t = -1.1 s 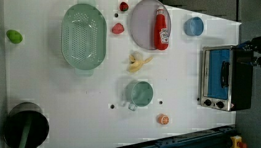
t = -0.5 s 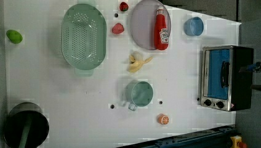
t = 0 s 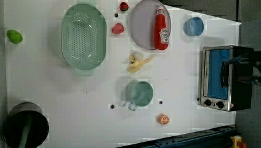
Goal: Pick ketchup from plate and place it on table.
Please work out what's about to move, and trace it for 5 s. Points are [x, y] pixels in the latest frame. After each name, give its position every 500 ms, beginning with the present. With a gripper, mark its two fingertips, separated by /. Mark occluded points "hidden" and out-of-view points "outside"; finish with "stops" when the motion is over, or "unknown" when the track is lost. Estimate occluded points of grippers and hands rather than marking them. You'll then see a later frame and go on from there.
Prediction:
red ketchup bottle: [161, 30] [161, 30] [161, 30] [161, 30] [161, 30] [161, 30] [163, 29] [164, 29] [179, 38] [197, 49] [202, 65]
black robot gripper: [226, 63]/[237, 79] [198, 54]/[211, 66] [184, 49]/[198, 56] [171, 44]/[185, 48] [160, 40]/[173, 44] [154, 34]/[167, 36] [155, 33]/[167, 35] [156, 32]/[166, 33] [170, 40]/[181, 42] [187, 50]/[199, 54] [192, 65]/[204, 68]

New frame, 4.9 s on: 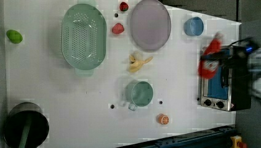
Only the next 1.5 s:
red ketchup bottle: [210, 58] [176, 86] [177, 72] [169, 70]
black robot gripper: [200, 58]/[213, 62] [168, 86]/[179, 86] [170, 71]/[181, 72] [185, 59]/[197, 64]

